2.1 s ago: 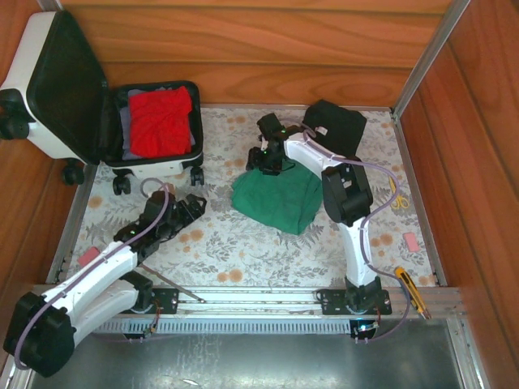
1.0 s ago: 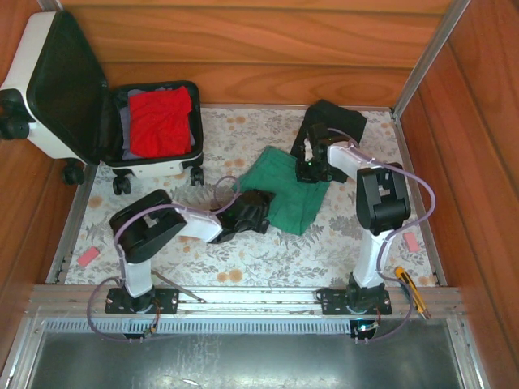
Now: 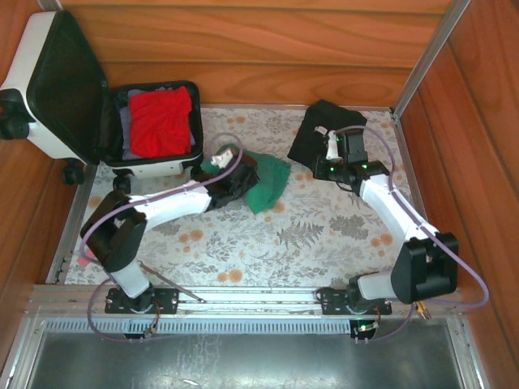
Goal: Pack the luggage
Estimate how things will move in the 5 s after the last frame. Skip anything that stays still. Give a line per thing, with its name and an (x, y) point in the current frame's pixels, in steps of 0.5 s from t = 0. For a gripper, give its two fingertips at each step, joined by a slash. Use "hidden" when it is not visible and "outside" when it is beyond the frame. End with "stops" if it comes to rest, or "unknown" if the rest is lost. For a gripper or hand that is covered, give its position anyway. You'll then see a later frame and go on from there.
green folded shirt: (250, 177) (195, 147) (157, 123) (150, 111) (151, 98) (152, 85) (148, 81) (144, 76) (146, 80) (152, 90) (162, 106)
robot's left gripper: (248, 175)/(251, 173) (194, 130)/(196, 127) (161, 94)/(163, 92) (148, 86)/(150, 83) (147, 67)/(149, 64) (149, 58)/(150, 55) (137, 53)/(139, 50) (134, 52)/(136, 49) (131, 40)/(133, 38) (150, 73)/(151, 71) (157, 107)/(161, 100)
robot's right gripper: (310, 167)/(315, 168) (311, 167)/(316, 168) (311, 169)/(315, 170) (310, 175)/(315, 176) (311, 184)/(316, 186) (314, 189)/(320, 190) (315, 193)/(321, 194) (314, 191)/(320, 193) (314, 193)/(320, 194) (316, 195)/(322, 197) (317, 203)/(324, 205)

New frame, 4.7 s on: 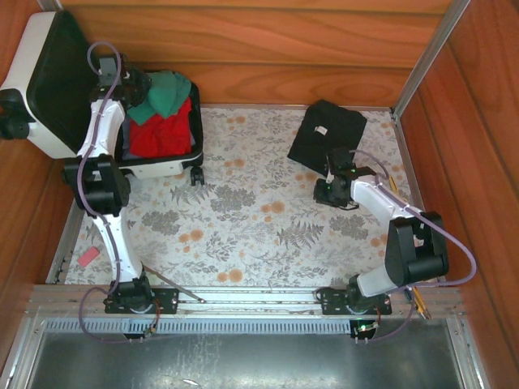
green folded shirt: (156, 96) (165, 113) (162, 122) stops
black folded shirt: (328, 139) (328, 139) (328, 139) (328, 139) (328, 139) (328, 139) (328, 139) (328, 139) (325, 141) (322, 144) (318, 146)
robot's left gripper: (148, 82)/(150, 80) (161, 133)/(169, 107) (129, 100)/(147, 73) (145, 102)/(156, 95) (148, 117)/(158, 109) (151, 71)/(160, 64) (186, 98)/(191, 95) (178, 99)/(196, 94) (153, 95)/(178, 85) (227, 178)/(245, 163) (261, 183)/(273, 165)
robot's right gripper: (317, 198)/(323, 200) (317, 204)/(324, 206) (314, 205)/(321, 207) (312, 194)/(318, 196) (314, 184)/(321, 186) (315, 182)/(322, 184) (326, 170)/(333, 172) (327, 159)/(346, 162) (338, 158)/(355, 169) (332, 167)/(340, 174) (307, 190)/(307, 190)

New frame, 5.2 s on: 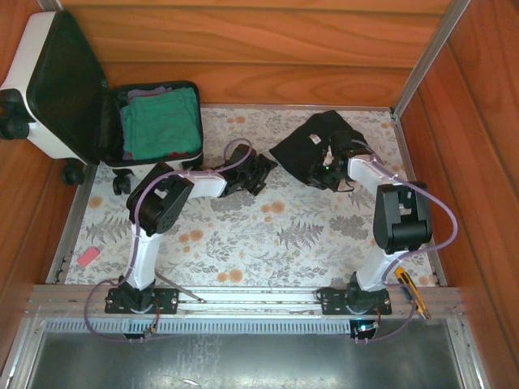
black folded shirt: (317, 148) (315, 148) (313, 148) (310, 151) (306, 154) (283, 159) (232, 168) (181, 176) (160, 169) (160, 151) (161, 136)
robot's left gripper: (265, 182)/(277, 164) (279, 175)/(289, 158) (286, 174)/(293, 157) (292, 170)/(295, 162) (283, 167)/(284, 165) (262, 149)/(264, 149) (214, 164)/(215, 165) (157, 160)/(158, 161) (148, 125)/(149, 127) (155, 106)/(155, 108) (151, 86)/(152, 88)
robot's right gripper: (308, 183)/(308, 183) (306, 182)/(306, 182) (307, 177)/(308, 177) (307, 173)/(307, 173) (321, 150)/(333, 159) (329, 154)/(340, 163) (329, 157)/(341, 164) (329, 155)/(338, 161) (330, 156)/(338, 161) (328, 164)/(336, 169) (324, 170)/(332, 175)

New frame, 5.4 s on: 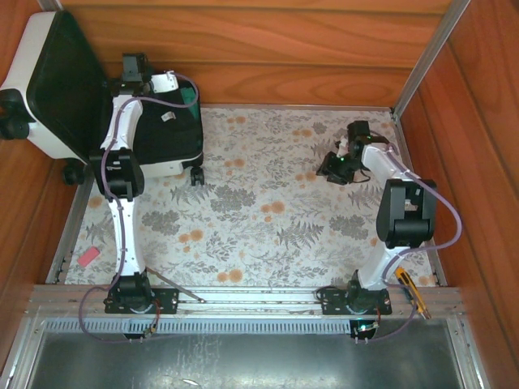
robot's left gripper: (149, 72)/(155, 91) (135, 41)/(158, 62) (138, 80)/(159, 98) (129, 75)/(154, 90) (107, 86)/(136, 82) (156, 126)/(156, 125) (160, 147)/(160, 147) (146, 157)/(146, 157) (124, 98)/(132, 92) (145, 122)/(153, 116) (137, 136)/(145, 129)
robot's right gripper: (316, 174)/(326, 179) (303, 175)/(314, 179) (300, 175)/(312, 178) (276, 147)/(289, 149) (249, 137)/(260, 138) (221, 136)/(230, 136) (224, 145)/(233, 145) (234, 144)/(243, 143) (249, 152)/(259, 152) (244, 149)/(256, 149) (197, 139)/(208, 139)

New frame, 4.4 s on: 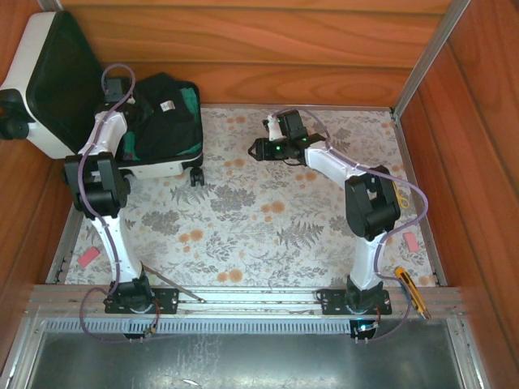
green folded shirt: (161, 124) (161, 124) (161, 124) (159, 128) (157, 132) stops
black folded shirt: (161, 117) (160, 117) (159, 118) (157, 122) (154, 127) (154, 128) (154, 129) (155, 131) stops
robot's left gripper: (144, 116)/(152, 110) (136, 135)/(144, 128) (180, 130)/(182, 128) (151, 153)/(151, 153) (128, 113)/(141, 106) (139, 83)/(151, 77) (161, 98)/(171, 95) (165, 101)/(176, 100) (160, 93)/(175, 92) (153, 69)/(167, 66) (173, 105)/(180, 103)
robot's right gripper: (248, 152)/(260, 152) (203, 137)/(215, 137) (208, 145)/(219, 144) (230, 144)/(241, 142) (238, 150)/(250, 148) (247, 167)/(259, 166) (249, 174)/(261, 173) (250, 175)/(261, 173) (252, 171)/(263, 170) (252, 173)/(264, 172) (254, 179)/(266, 178)

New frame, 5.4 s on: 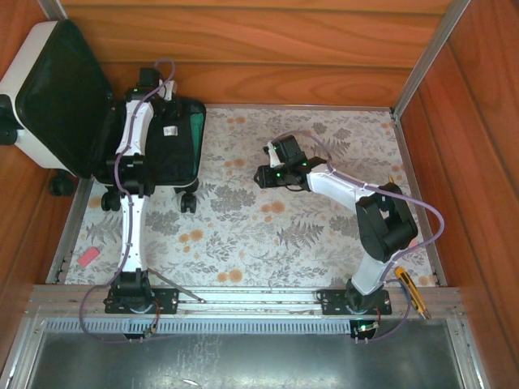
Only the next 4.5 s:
green folded shirt: (160, 143) (160, 143) (160, 143) (160, 143) (160, 143) (162, 142) (173, 135) hidden hidden hidden
black folded shirt: (158, 143) (158, 143) (158, 143) (158, 143) (158, 143) (160, 142) (170, 133) hidden hidden hidden
white wheeled suitcase: (96, 122) (96, 122) (96, 122) (96, 122) (96, 122) (100, 121) (142, 118) (160, 135) (160, 135) (180, 132)
robot's left gripper: (179, 116)/(187, 115) (153, 103)/(175, 102) (35, 124)/(77, 108) (30, 149)/(61, 134) (13, 122)/(36, 111) (15, 111)/(19, 109) (127, 97)/(151, 97) (223, 52)/(259, 75) (53, 155)/(75, 142) (107, 170)/(119, 160)
robot's right gripper: (254, 179)/(266, 178) (257, 174)/(271, 172) (253, 168)/(269, 165) (250, 170)/(265, 166) (251, 173)/(266, 170) (252, 176)/(267, 172) (260, 179)/(276, 175) (277, 174)/(297, 172) (233, 148)/(251, 147) (198, 158)/(217, 154)

